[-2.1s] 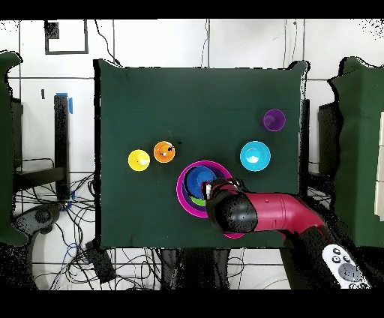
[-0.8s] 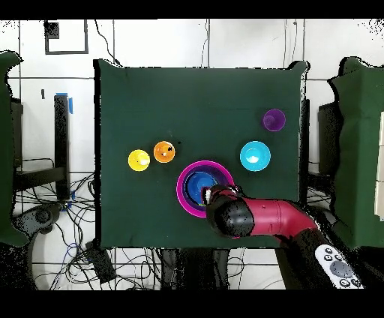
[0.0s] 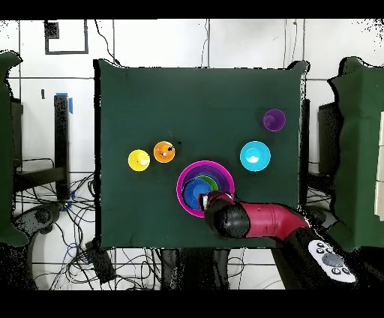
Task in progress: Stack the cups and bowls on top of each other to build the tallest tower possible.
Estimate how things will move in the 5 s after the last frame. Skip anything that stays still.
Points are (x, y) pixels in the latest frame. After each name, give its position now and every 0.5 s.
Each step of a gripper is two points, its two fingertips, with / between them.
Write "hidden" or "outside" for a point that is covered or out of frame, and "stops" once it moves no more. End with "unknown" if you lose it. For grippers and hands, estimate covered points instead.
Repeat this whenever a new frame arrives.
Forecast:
gripper: (211, 193)/(211, 193) (211, 194)/(211, 194) (210, 194)/(213, 194) (207, 194)/(218, 193) (208, 192)/(219, 191) (208, 192)/(219, 191) (214, 188)/(226, 188) (221, 186)/(233, 186) (226, 191)/(238, 191) (229, 196)/(241, 196) (228, 201)/(240, 200)

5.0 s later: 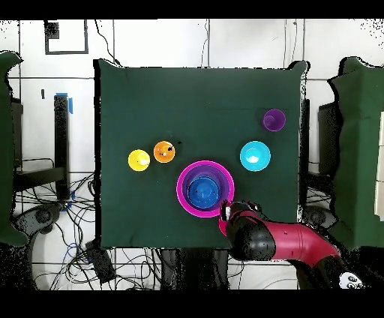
gripper: (229, 197)/(241, 197) (230, 203)/(241, 203) (238, 205)/(249, 206) (236, 207)/(248, 207) (229, 208)/(240, 207) (224, 210)/(235, 209) (229, 208)/(240, 207) (235, 204)/(247, 203) (238, 203)/(249, 202) (233, 205)/(244, 204) (229, 207)/(240, 206)

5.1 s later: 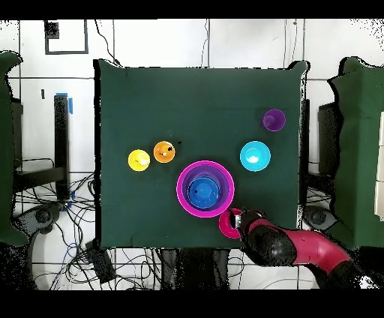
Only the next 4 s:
gripper: (230, 208)/(241, 207) (237, 215)/(248, 214) (240, 215)/(250, 214) (241, 213)/(251, 213) (247, 208)/(258, 208) (254, 207)/(265, 206) (255, 208)/(266, 208) (254, 210)/(265, 210) (251, 210)/(262, 210)

